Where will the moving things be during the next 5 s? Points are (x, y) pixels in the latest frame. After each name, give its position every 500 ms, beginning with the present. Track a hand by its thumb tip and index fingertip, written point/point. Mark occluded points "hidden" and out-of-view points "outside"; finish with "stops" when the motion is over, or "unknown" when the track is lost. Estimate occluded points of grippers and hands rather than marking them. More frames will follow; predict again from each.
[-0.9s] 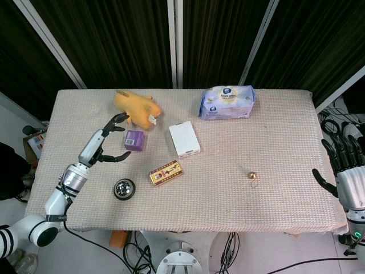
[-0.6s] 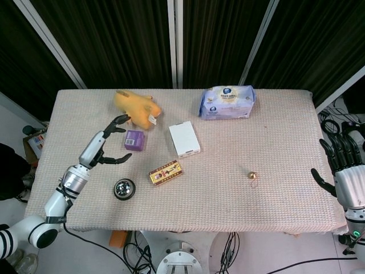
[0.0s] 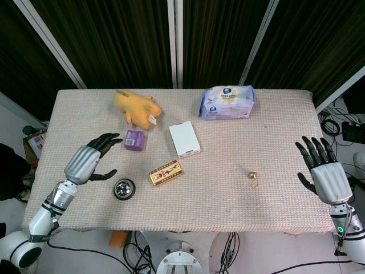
small golden bell with cord: (253, 176) (253, 176) (253, 176) (253, 176) (253, 176) (253, 176) (253, 176) (251, 175) (248, 167) (252, 161) (256, 161)
left robot hand: (117, 170)/(123, 140) (80, 185)/(82, 156) (78, 187)/(79, 158) (77, 188)/(79, 160) (77, 190)/(78, 161) stops
right robot hand: (298, 174)/(296, 143) (265, 168)/(252, 150) (247, 159)/(247, 146) (254, 172)/(250, 160) (256, 177)/(252, 168) (254, 176)/(252, 169) (254, 175)/(251, 171) (252, 173)/(251, 170) (250, 167)/(249, 164) (254, 162)/(253, 159) (259, 162)/(257, 159)

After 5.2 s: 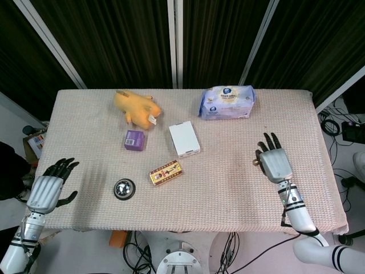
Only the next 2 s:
small golden bell with cord: (257, 163) (254, 172) (254, 175) stops
left robot hand: (77, 191)/(79, 162) (77, 191)/(80, 162) (76, 191)/(79, 162) (75, 190)/(77, 161) (67, 186)/(68, 156)
right robot hand: (259, 163)/(258, 160) (256, 172)/(254, 169) (255, 175)/(253, 170) (264, 180)/(258, 162) (301, 188)/(299, 152)

